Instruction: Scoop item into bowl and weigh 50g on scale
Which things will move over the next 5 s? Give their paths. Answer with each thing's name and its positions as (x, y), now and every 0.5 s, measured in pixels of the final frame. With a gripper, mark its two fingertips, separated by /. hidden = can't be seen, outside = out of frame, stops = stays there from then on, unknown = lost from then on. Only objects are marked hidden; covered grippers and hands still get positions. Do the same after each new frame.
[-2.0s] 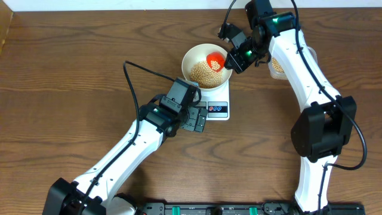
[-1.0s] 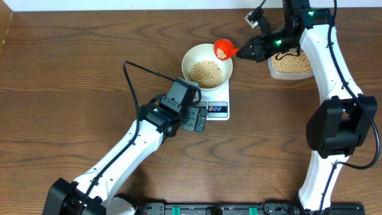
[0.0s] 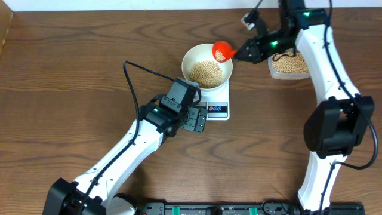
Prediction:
red measuring scoop: (227, 52) (217, 58) (260, 47) (300, 44) (313, 49) (308, 48) (307, 48) (305, 48) (307, 54) (312, 63) (310, 67)
robot's right gripper: (233, 58)/(233, 58) (224, 63)/(224, 63) (257, 53)/(257, 53) (314, 53)/(314, 53) (314, 55)/(314, 55) (312, 54)/(312, 54) (308, 54)/(308, 54) (303, 54)/(303, 54) (319, 55)/(319, 55) (317, 72)/(317, 72) (313, 80)/(313, 80)

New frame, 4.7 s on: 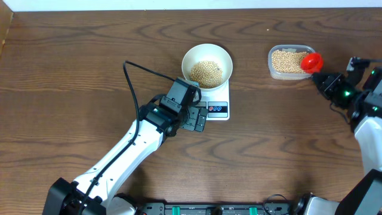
red measuring scoop: (313, 66) (309, 67) (304, 68) (301, 70) stops
robot's right gripper: (314, 75)/(314, 75) (315, 77)/(315, 77) (302, 76)/(303, 77) (301, 69)/(304, 81) (305, 66)/(309, 81) (304, 74)/(311, 87) (297, 95)/(318, 102) (294, 109)/(322, 113) (293, 108)/(324, 102) (283, 111)/(319, 104) (283, 121)/(317, 118)

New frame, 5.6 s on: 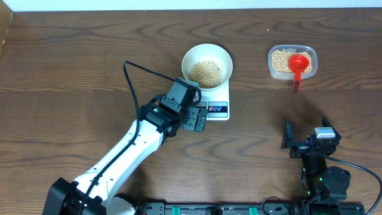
robot's left gripper: (175, 108)/(202, 117) (175, 108)/(202, 117) (175, 108)/(202, 117) (175, 108)/(202, 117) (150, 86)/(180, 96) (120, 97)/(153, 103) (106, 116)/(140, 118) (108, 120)/(140, 121) stops

